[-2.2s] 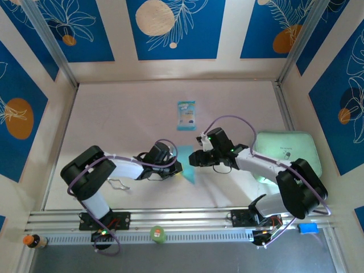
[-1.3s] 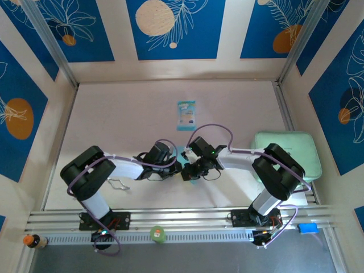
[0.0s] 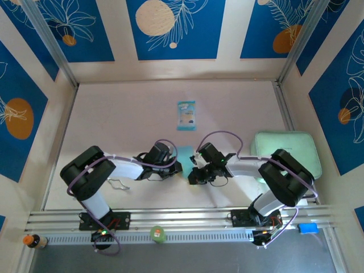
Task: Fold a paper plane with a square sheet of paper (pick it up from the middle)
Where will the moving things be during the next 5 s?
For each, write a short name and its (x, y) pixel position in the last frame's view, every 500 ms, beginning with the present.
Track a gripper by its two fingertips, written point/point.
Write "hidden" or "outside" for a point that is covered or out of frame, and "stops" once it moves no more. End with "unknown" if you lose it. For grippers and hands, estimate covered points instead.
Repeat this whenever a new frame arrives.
robot's left gripper: (182, 170)/(182, 170) (182, 170)/(182, 170) (181, 170)/(182, 170) (181, 170)/(181, 170) (184, 169)/(185, 169) (182, 172)/(183, 172) (177, 168)/(178, 167) (169, 163)/(169, 163) (175, 163)/(175, 162) stops
robot's right gripper: (190, 182)/(190, 182) (195, 184)/(196, 184) (186, 172)/(187, 172) (189, 177)/(189, 177) (189, 178)/(189, 178) (188, 178)/(189, 178) (188, 177)/(188, 177) (188, 177)/(188, 177) (188, 177)/(188, 177) (189, 177)/(190, 177) (179, 176)/(180, 176)

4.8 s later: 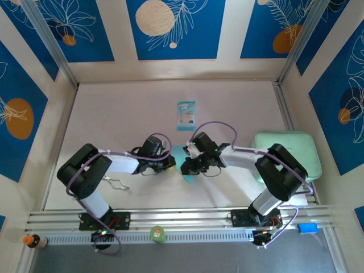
robot's left gripper: (175, 164)/(175, 164) (175, 164)/(175, 164) (175, 164)/(175, 164) (173, 166)/(174, 165) (169, 161)/(174, 159) (165, 158)/(170, 156) (165, 154)/(172, 153) (161, 161)/(169, 159) (162, 163)/(170, 160) (164, 161)/(171, 156) (167, 160)/(175, 155)
robot's right gripper: (182, 174)/(182, 174) (185, 181)/(186, 181) (193, 185)/(193, 185) (199, 173)/(205, 174) (194, 168)/(200, 169) (185, 162)/(192, 163) (188, 163)/(195, 163) (185, 164)/(192, 163) (188, 164)/(192, 164) (188, 166)/(189, 166) (191, 165)/(191, 165)

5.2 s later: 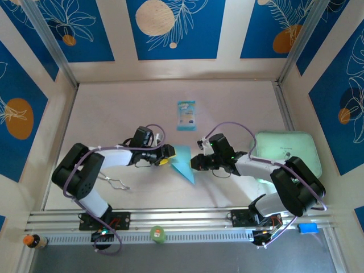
light blue folded paper: (181, 162) (182, 161) (178, 159) (177, 158) (177, 158) (176, 157) stops
robot's left gripper: (169, 159)/(176, 155) (175, 155)/(175, 154) (169, 154)/(169, 153) stops
robot's right gripper: (190, 164)/(191, 164) (191, 165)/(193, 165) (191, 166)/(198, 163) (183, 170)/(188, 164) (182, 174)/(187, 167) (183, 170)/(186, 166) (181, 170)/(185, 165) (183, 169)/(186, 166) stops

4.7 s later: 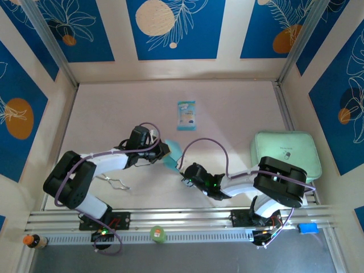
light blue folded paper: (173, 157) (173, 157) (173, 157) (173, 157) (173, 157) (172, 159) (169, 162) (166, 163) (166, 163) (167, 162) (169, 162)
robot's left gripper: (170, 151)/(170, 151) (170, 152)/(170, 151) (170, 152)/(170, 151) (170, 152)/(170, 151) (170, 152)/(170, 151) (167, 153)/(171, 150) (159, 153)/(166, 147) (156, 154)/(164, 149) (155, 153)/(162, 148) (155, 154)/(162, 149) (160, 155)/(165, 151)
robot's right gripper: (184, 168)/(186, 165) (184, 168)/(187, 165) (185, 168)/(187, 166) (185, 168)/(187, 166) (184, 168)/(186, 165) (184, 167)/(184, 166) (183, 170)/(183, 170) (182, 169)/(182, 169) stops

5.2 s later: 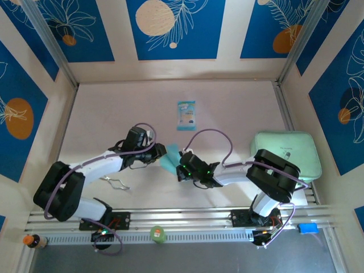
robot's left gripper: (163, 154)/(166, 152) (169, 153)/(169, 153) (171, 153)/(171, 153) (173, 155)/(174, 154) (174, 156)/(175, 156) stops
robot's right gripper: (180, 169)/(180, 169) (178, 169)/(179, 168) (179, 168)/(179, 168) (179, 168)/(179, 168) (179, 168)/(179, 168) (179, 168)/(179, 169) (179, 169)/(179, 169) (178, 169)/(179, 169) (181, 173)/(183, 174) (181, 174)/(183, 175) (184, 178)/(185, 179)

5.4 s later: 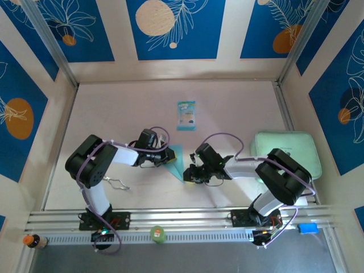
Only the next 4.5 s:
robot's right gripper: (184, 179)/(186, 180) (178, 168)/(183, 169) (181, 169)/(188, 170) (178, 166)/(181, 167) (181, 175)/(183, 176) (180, 174)/(184, 174) (182, 176)/(183, 176) (182, 176)/(184, 177) (177, 166)/(181, 168) (179, 171)/(180, 171)

